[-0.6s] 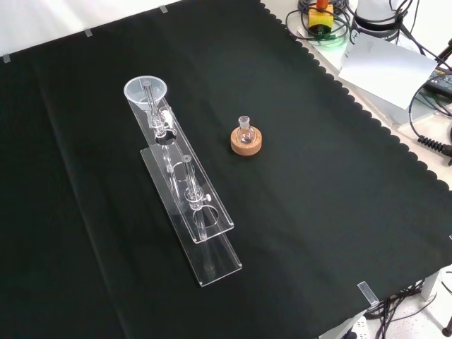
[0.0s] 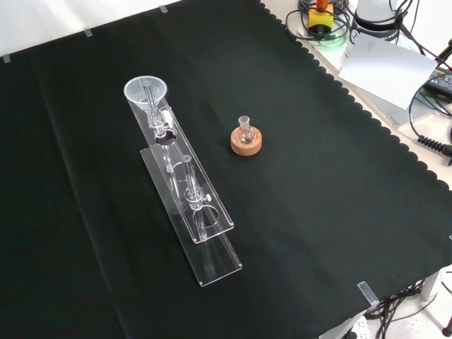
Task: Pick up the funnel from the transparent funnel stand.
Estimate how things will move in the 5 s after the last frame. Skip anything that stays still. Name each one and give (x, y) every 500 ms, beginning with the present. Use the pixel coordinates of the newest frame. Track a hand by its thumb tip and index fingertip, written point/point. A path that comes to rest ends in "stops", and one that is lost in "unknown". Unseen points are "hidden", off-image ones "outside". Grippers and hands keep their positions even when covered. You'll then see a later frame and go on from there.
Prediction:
five-fingered robot hand: outside outside outside outside (176, 23)/(125, 14) (179, 49)/(117, 38) (179, 66)/(113, 60) (179, 81)/(112, 79) (178, 90)/(113, 91) stops

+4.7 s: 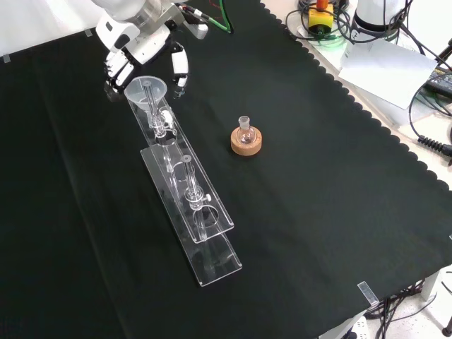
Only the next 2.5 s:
translucent plastic funnel: (145, 97) (144, 90) (143, 84) (143, 77) (148, 51) (165, 34)
five-fingered robot hand: (177, 96)/(114, 98) (175, 91)/(114, 92) (173, 86)/(114, 85) (171, 81)/(114, 79) (176, 57)/(116, 50) (192, 41)/(134, 33)

